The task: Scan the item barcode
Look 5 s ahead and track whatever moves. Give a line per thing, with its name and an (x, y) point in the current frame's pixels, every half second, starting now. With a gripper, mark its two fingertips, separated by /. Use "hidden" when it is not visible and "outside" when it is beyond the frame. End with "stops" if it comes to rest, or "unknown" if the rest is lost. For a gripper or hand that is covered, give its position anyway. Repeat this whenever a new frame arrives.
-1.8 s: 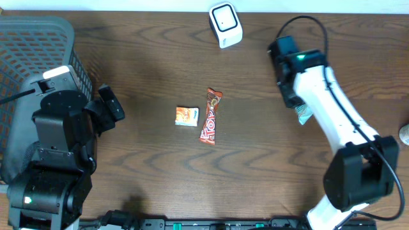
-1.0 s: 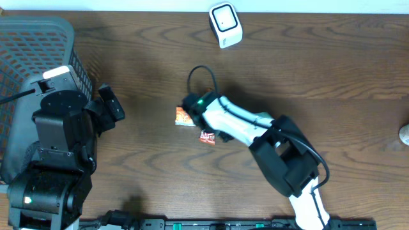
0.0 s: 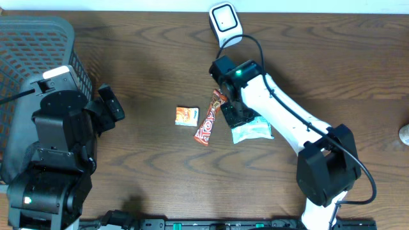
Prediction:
light teal wipes packet: (252, 130) (252, 130) (252, 130) (252, 130) (251, 130) (244, 129) (240, 128) (240, 129) stops
robot's right gripper: (242, 122)/(242, 122) (250, 121)/(250, 121) (251, 119)/(251, 119) (257, 126)/(257, 126) (249, 128)/(249, 128) (239, 124)/(239, 124) (228, 125)/(228, 125) (230, 124)/(230, 124) (231, 118)/(231, 118) (224, 129)/(224, 129) (225, 107)/(245, 107)

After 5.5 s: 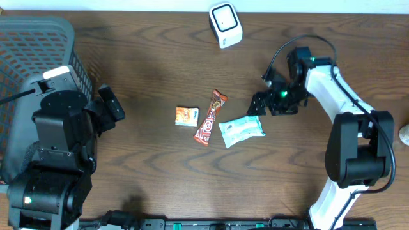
light teal wipes packet: (242, 131) (239, 131) (237, 132) (235, 132) (235, 134) (236, 134) (243, 122) (252, 102) (255, 70) (251, 35) (251, 24)
robot's right gripper: (248, 114)/(270, 114) (243, 127)/(263, 125) (241, 130)/(260, 127) (237, 128)/(248, 128) (242, 136)/(242, 136) (250, 131)/(250, 131) (256, 121)/(256, 121) (267, 95)/(267, 95) (260, 71)/(260, 71) (264, 27)/(264, 27) (258, 12)/(258, 12)

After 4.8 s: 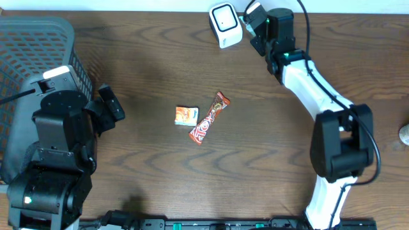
light teal wipes packet: (251, 24) hidden (230, 27) hidden (343, 71) (366, 85) (377, 96) (369, 99) stops
robot's right gripper: (263, 23)/(263, 23) (249, 11)/(249, 11) (233, 24)/(233, 24) (244, 39)/(244, 39) (327, 54)/(327, 54) (385, 82)/(385, 82) (386, 102)/(392, 104) (392, 74)/outside (313, 61)/(334, 68) (249, 67)/(271, 59) (233, 77)/(250, 67)

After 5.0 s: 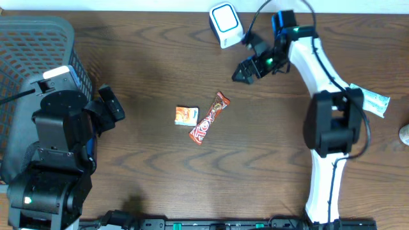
red candy bar: (210, 118) (209, 118) (207, 119) (206, 120) (207, 122) (211, 124) (232, 116) (273, 95) (295, 89) (276, 98) (254, 112)
robot's right gripper: (233, 77)/(250, 67) (222, 96)/(233, 86) (216, 111)/(221, 102) (214, 110)/(218, 101) (217, 108)/(217, 106) (221, 112)/(221, 112) (238, 105)/(238, 105) (284, 79)/(284, 79) (301, 74)/(301, 74) (271, 89)/(271, 89) (231, 122)/(231, 122)

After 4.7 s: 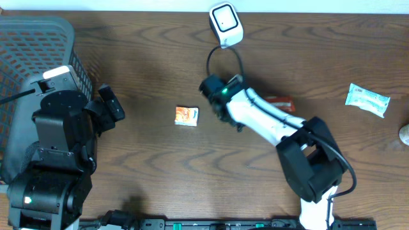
red candy bar: (268, 105) (244, 117) (236, 121) hidden (226, 125) (214, 115) (200, 102) stops
robot's right gripper: (257, 107)/(257, 107) (223, 125)/(223, 125) (218, 131)/(218, 131) (223, 129)/(223, 129) (221, 129)/(221, 129) (215, 70)/(215, 70) (208, 75)/(229, 70) (202, 80)/(224, 88) (184, 83)/(204, 96) (191, 90)/(209, 104) (195, 85)/(212, 98)

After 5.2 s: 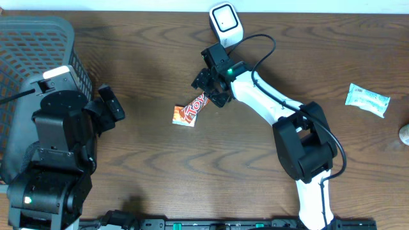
red candy bar: (200, 102) (198, 101) (199, 91) (202, 73) (202, 69) (202, 72) (198, 75) (193, 83) (208, 88) (231, 84) (238, 63)
robot's right gripper: (195, 86)/(211, 98) (198, 91)/(208, 99) (205, 87)/(205, 87) (199, 56)/(199, 56) (198, 64)/(198, 64) (197, 65)/(197, 65) (195, 68)/(195, 68) (181, 74)/(181, 74) (204, 89)/(204, 89) (230, 72)/(230, 72) (236, 47)/(236, 47)

